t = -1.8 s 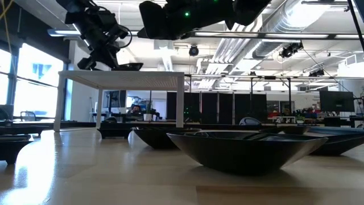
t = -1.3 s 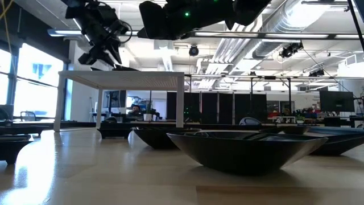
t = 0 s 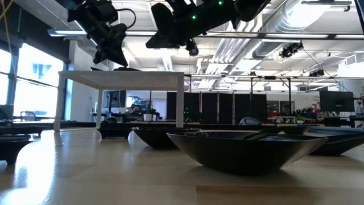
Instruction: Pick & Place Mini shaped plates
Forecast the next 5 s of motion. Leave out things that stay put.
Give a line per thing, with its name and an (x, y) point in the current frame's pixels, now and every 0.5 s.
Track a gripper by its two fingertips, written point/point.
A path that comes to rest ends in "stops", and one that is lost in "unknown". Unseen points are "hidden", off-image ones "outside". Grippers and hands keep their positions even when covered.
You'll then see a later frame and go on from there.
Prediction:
robot's left gripper: (127, 66)/(127, 66) (127, 71)/(127, 71) (131, 36)/(131, 36) (128, 32)/(128, 32) (123, 37)/(123, 37) stops
robot's right gripper: (147, 46)/(147, 46) (147, 46)/(147, 46) (156, 54)/(156, 54) (154, 62)/(157, 64) (210, 94)/(210, 97) outside outside outside (255, 32)/(255, 33) outside outside

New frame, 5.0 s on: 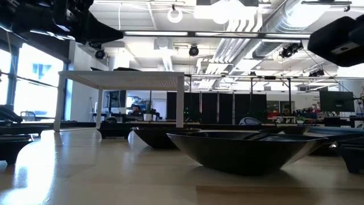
black footed square plate: (362, 156) (363, 154) (363, 153) (363, 157) (360, 157) (356, 157) (353, 158) hidden hidden hidden hidden
black oval dish: (247, 152) (247, 152) (247, 152) (247, 152) (242, 152) (237, 151) (233, 151) stops
robot's left gripper: (124, 34)/(124, 34) (122, 39)/(122, 39) (122, 41)/(122, 41) (121, 42)/(121, 42) (122, 40)/(122, 40) (125, 36)/(125, 36) (125, 41)/(125, 41) stops
robot's right gripper: outside outside outside outside outside (314, 48)/(313, 48) (345, 94)/(326, 98) (334, 130)/(318, 132) outside/(348, 169) outside outside

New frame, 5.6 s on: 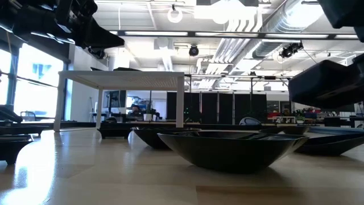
black footed square plate: hidden hidden (197, 15) (180, 48) (173, 57) (166, 65) (161, 72) stops
robot's left gripper: (124, 41)/(124, 41) (127, 35)/(127, 35) (128, 29)/(128, 29) (128, 28)/(128, 28) (128, 28)/(128, 28) (128, 28)/(128, 28) (128, 28)/(128, 28) (128, 30)/(128, 30) (128, 34)/(128, 34) (127, 45)/(127, 45) (117, 57)/(117, 57)
robot's right gripper: outside outside (205, 27)/(205, 28) (185, 51)/(185, 52) (176, 62)/(177, 62) (170, 66)/(170, 66) (169, 65)/(172, 68) (169, 49)/(169, 49) (182, 37)/(182, 37) (208, 47)/(208, 47) (209, 40)/(209, 40)

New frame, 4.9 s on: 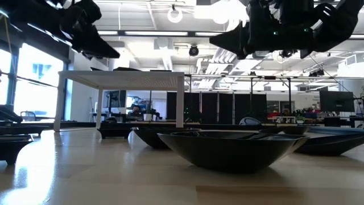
robot's left gripper: (120, 55)/(120, 55) (104, 72)/(104, 71) (97, 93)/(94, 91) (106, 95)/(102, 93) (120, 91)/(118, 88) (132, 85)/(130, 82) (150, 80)/(151, 78) (154, 78)/(154, 78) (143, 80)/(143, 80) (128, 88)/(128, 87) (125, 89)/(126, 86)
robot's right gripper: (209, 41)/(209, 41) (209, 40)/(209, 40) (209, 41)/(209, 41) (209, 44)/(209, 44) (210, 55)/(210, 55) (210, 55)/(210, 55) (211, 58)/(211, 58) stops

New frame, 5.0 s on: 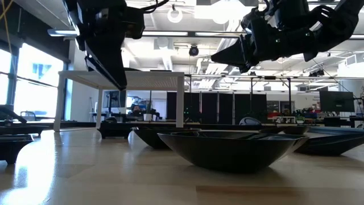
robot's left gripper: (125, 89)/(126, 86) (125, 91)/(128, 85) (134, 85)/(138, 77) (133, 110)/(139, 102) (130, 119)/(139, 110) (131, 120)/(141, 110) (143, 120)/(154, 110) (142, 134)/(149, 128) (151, 129)/(154, 127) (154, 127)/(154, 127) (163, 113)/(167, 107)

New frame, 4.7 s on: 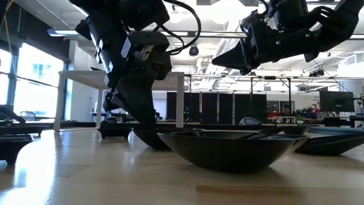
black oval dish: (167, 138) (167, 138) (167, 138) (161, 127) (156, 132) (155, 138) (158, 138) (161, 138) stops
robot's left gripper: (152, 128)/(154, 126) (158, 117)/(162, 112) (158, 116)/(162, 111) (160, 140)/(163, 136) (168, 127)/(168, 127) (167, 115)/(168, 113) (158, 135)/(156, 132) (161, 130)/(161, 127) (155, 125)/(155, 122) (158, 134)/(158, 130) (158, 138)/(158, 135)

